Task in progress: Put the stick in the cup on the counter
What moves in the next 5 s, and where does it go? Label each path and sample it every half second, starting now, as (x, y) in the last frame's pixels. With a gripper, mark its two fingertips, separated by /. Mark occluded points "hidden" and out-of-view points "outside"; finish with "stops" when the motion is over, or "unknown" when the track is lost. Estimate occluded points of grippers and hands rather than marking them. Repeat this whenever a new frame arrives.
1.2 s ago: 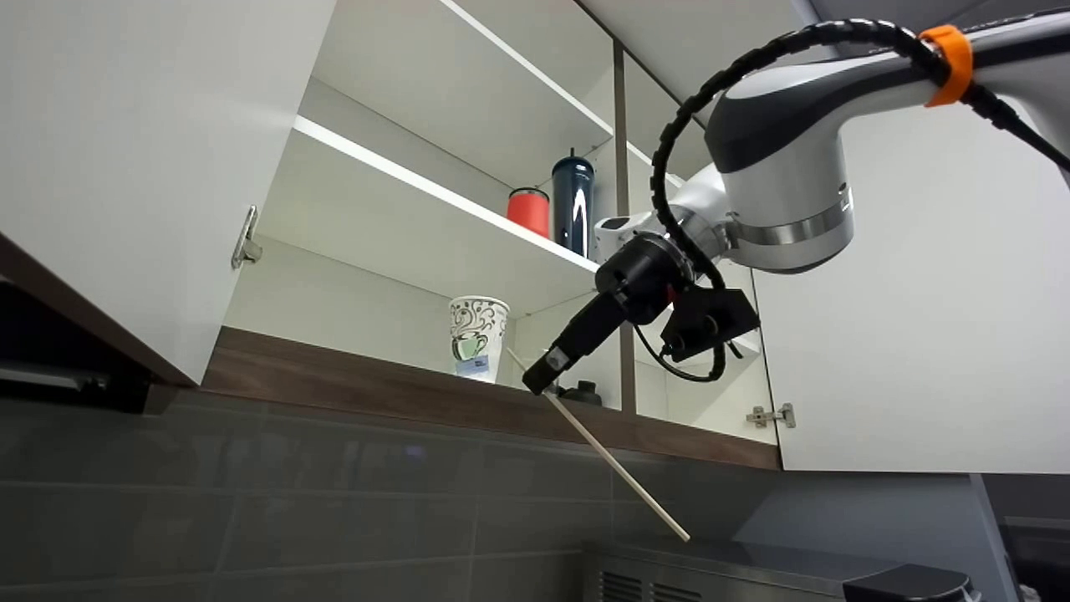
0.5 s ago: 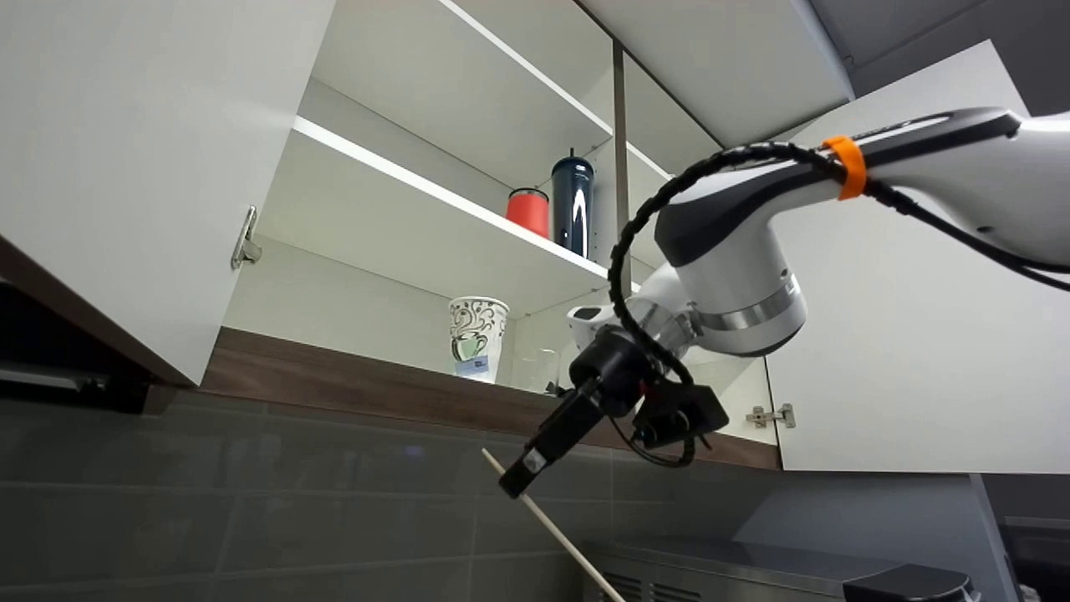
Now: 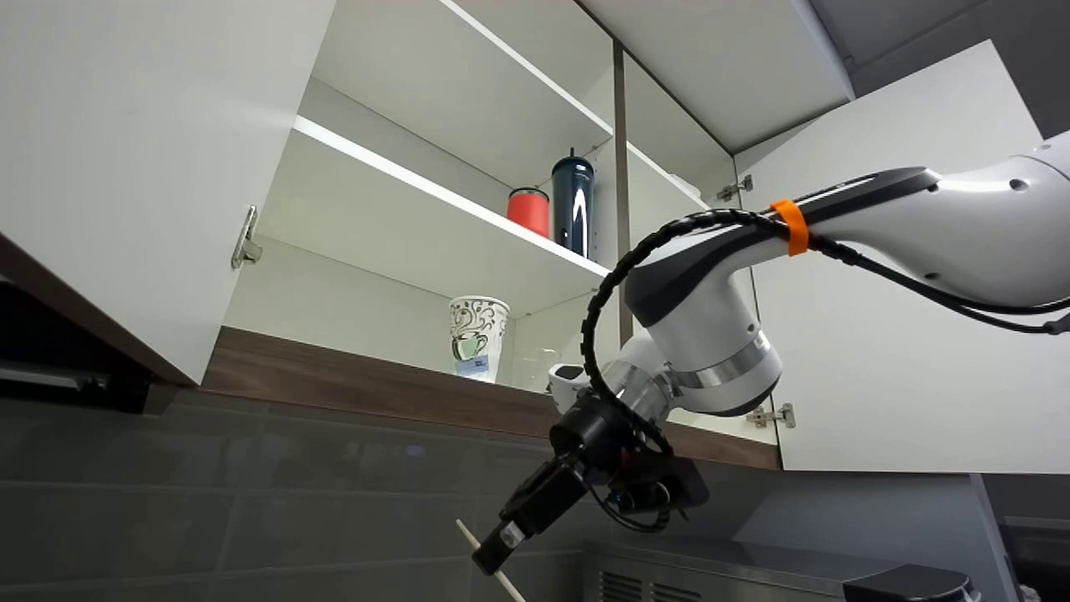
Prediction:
gripper: (479, 570)/(481, 571) (479, 572)/(481, 572) outside outside outside outside outside outside outside outside outside

